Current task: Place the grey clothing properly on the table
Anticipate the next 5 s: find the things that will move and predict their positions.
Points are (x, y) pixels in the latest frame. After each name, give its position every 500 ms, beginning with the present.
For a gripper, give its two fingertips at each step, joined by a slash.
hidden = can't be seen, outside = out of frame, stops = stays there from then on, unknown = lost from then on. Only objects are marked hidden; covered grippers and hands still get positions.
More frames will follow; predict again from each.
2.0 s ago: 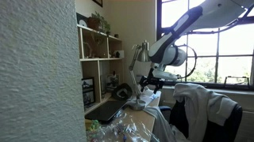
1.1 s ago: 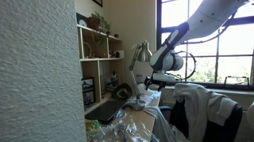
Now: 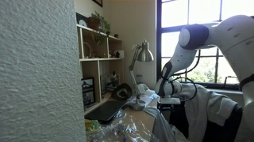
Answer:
grey clothing: (164, 129) (164, 129) (164, 129) (164, 129) (165, 129) (166, 127) (168, 125) (165, 118) (160, 110) (155, 106) (149, 106)
gripper: (171, 113)/(161, 113) (177, 124)/(166, 124) (178, 134)/(168, 132) (177, 136)/(169, 135) (173, 135)/(170, 135) (172, 129)/(170, 129) (168, 115)/(166, 115) (163, 104)/(161, 104) (157, 93)/(155, 93) (146, 91)/(145, 90) (138, 87)/(136, 87)

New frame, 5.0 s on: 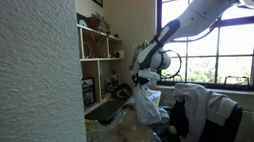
grey clothing: (149, 106) (142, 102) (139, 104) (137, 108) (133, 112) stops
gripper: (138, 87)/(136, 87) (132, 81)/(130, 81) (129, 86)/(127, 85) (127, 93)/(124, 92) (134, 93)/(126, 92) (137, 90)/(127, 89) (142, 84)/(132, 82) (152, 83)/(141, 81) (165, 84)/(154, 83) (171, 87)/(160, 88) (170, 87)/(160, 87)

